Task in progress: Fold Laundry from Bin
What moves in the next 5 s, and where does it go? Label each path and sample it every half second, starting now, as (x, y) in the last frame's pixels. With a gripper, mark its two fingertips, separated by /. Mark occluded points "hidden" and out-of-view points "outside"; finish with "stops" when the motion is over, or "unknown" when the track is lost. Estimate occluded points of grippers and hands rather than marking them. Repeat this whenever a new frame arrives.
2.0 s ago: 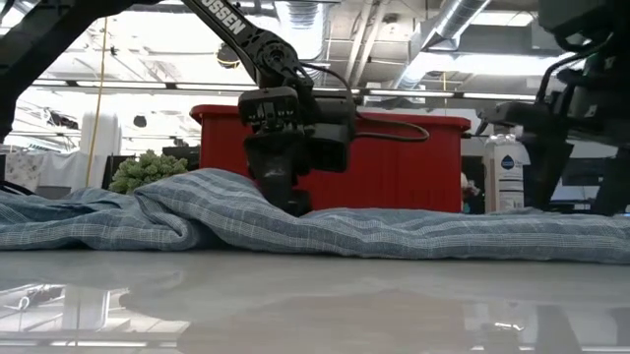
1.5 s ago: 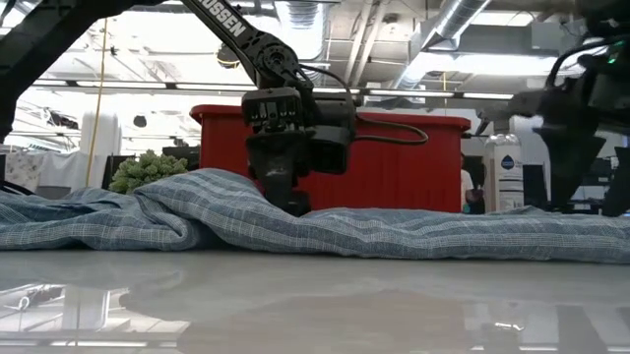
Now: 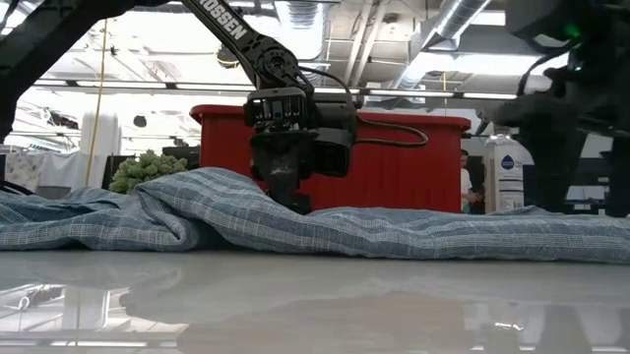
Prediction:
blue plaid garment: (315, 226) (315, 226) (315, 226) (315, 226) (315, 226) (317, 226) (320, 222) (333, 220) (327, 219) (315, 217) (303, 215)
robot's left gripper: (268, 259)/(266, 232) (268, 260)/(266, 233) (270, 260)/(268, 233) (277, 260)/(275, 233) (286, 260)/(286, 233) (312, 240)/(317, 210) (381, 110)/(386, 70) outside outside outside outside
robot's right gripper: (545, 220)/(616, 229) (525, 212)/(592, 224) (518, 220)/(585, 236) (539, 253)/(613, 262) (555, 267)/(599, 270) (560, 260)/(561, 260) (599, 224)/(601, 224) (600, 161)/(602, 161) (541, 115)/(542, 115) (432, 114)/(433, 114) (362, 104)/(363, 105)

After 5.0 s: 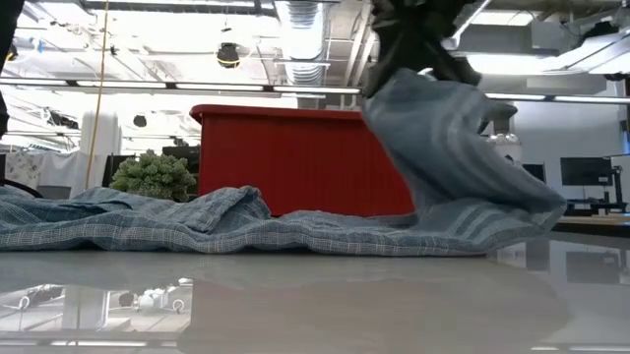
blue plaid garment: (303, 215) (292, 214) (282, 212) (272, 221) (270, 223) (270, 223) (268, 223) (262, 222) (256, 221) (251, 220) (251, 220)
robot's left gripper: outside outside outside outside outside outside outside outside outside outside (285, 148)/(304, 123)
robot's right gripper: (362, 104)/(363, 105) (308, 122)/(309, 122) (293, 124)/(296, 127) (277, 112)/(292, 127) (287, 89)/(301, 110) (288, 124)/(296, 132) (271, 206)/(272, 207) (279, 224)/(279, 224) (298, 139)/(300, 140) (420, 80)/(420, 81) (403, 181)/(403, 181)

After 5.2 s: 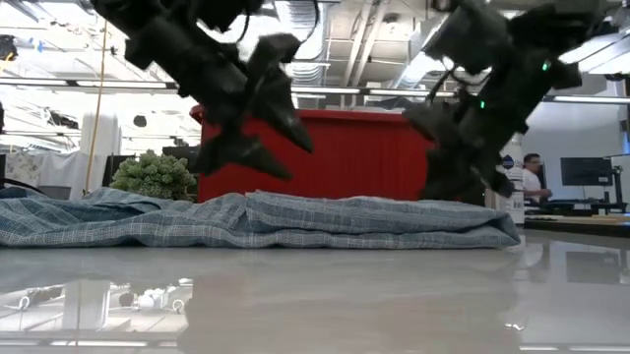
blue plaid garment: (251, 220) (276, 222) (290, 223) (304, 224) (315, 225) (317, 225) (319, 225) (320, 225) (321, 225) (324, 224) (330, 222)
robot's left gripper: (288, 178)/(308, 154) (304, 247)/(328, 228) (372, 211)/(397, 188) (415, 107)/(433, 65) (409, 59)/(419, 5) (365, 170)/(380, 138) (360, 233)/(378, 210) (397, 116)/(404, 72) (362, 169)/(367, 149) (344, 225)/(349, 222) (355, 123)/(358, 115)
robot's right gripper: (409, 223)/(409, 223) (433, 230)/(433, 230) (462, 182)/(466, 185) (543, 177)/(577, 189) (527, 209)/(566, 224) (510, 237)/(550, 255) (522, 259)/(537, 264) (525, 254)/(526, 255) stops

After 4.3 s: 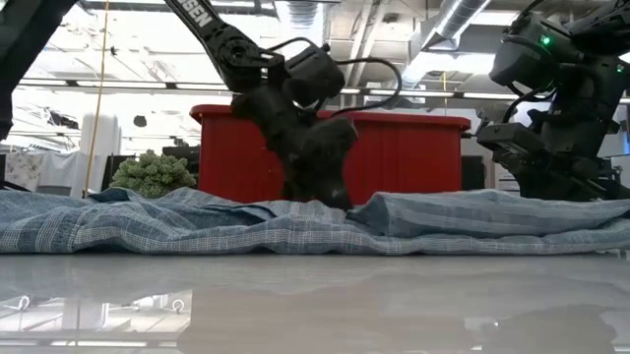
blue plaid garment: (322, 225) (328, 223) (334, 220) (340, 217) (353, 212) (366, 206) (371, 203) (371, 203) (371, 203) (381, 201) (406, 198)
robot's left gripper: (343, 221)/(349, 216) (362, 165)/(366, 158) (310, 104)/(312, 95) (267, 193)/(269, 188) (291, 238)/(295, 235) (325, 225)/(330, 221) (357, 174)/(363, 167) (261, 135)/(261, 135) (202, 179)/(202, 179) (199, 212)/(199, 212) (251, 248)/(251, 248)
robot's right gripper: (523, 252)/(524, 252) (523, 251)/(525, 252) (522, 229)/(523, 230) (515, 183)/(517, 184) (513, 171)/(515, 172) (514, 125)/(515, 125) (485, 104)/(486, 105) stops

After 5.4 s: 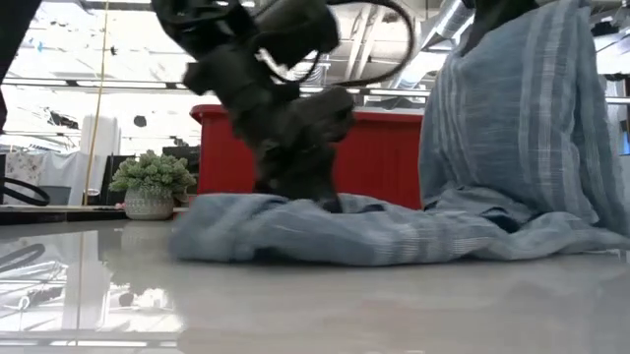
blue plaid garment: (455, 176) (452, 178) (443, 181) (431, 185) (417, 197) (403, 209) (398, 211) (398, 213) (398, 215) stops
robot's left gripper: (344, 231)/(344, 231) (368, 149)/(368, 149) (288, 55)/(288, 55) (246, 42)/(246, 42) (239, 8)/(239, 8) (235, 11)/(235, 11) (233, 18)/(233, 18) (242, 6)/(242, 6) (254, 26)/(254, 26) outside outside
robot's right gripper: (463, 65)/(464, 66) (440, 70)/(441, 71) (424, 58)/(425, 59) (399, 81)/(400, 83) (355, 86)/(356, 88) (338, 87)/(346, 100) (334, 62)/(344, 83) (352, 143)/(353, 144) (338, 220)/(338, 220) (323, 97)/(323, 97) (322, 238)/(322, 238)

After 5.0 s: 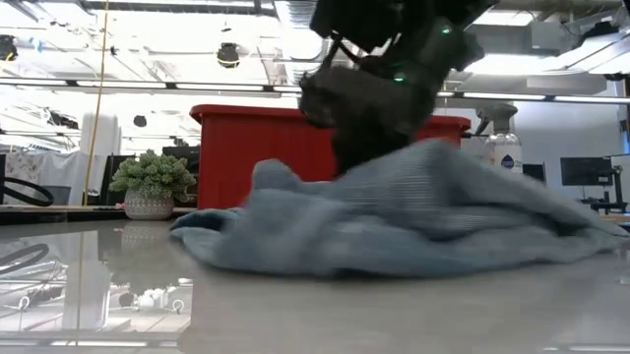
blue plaid garment: (400, 219) (466, 217) (531, 216) (571, 214) (573, 216) (581, 218) (588, 218) stops
robot's left gripper: outside outside outside outside outside outside (303, 3)/(304, 3) outside outside outside (254, 3)/outside
robot's right gripper: (322, 238)/(322, 238) outside outside outside (528, 188)/(528, 188) (616, 209)/(616, 209) (581, 147)/(581, 147) outside (574, 108)/(579, 111) outside (360, 85)/(374, 89)

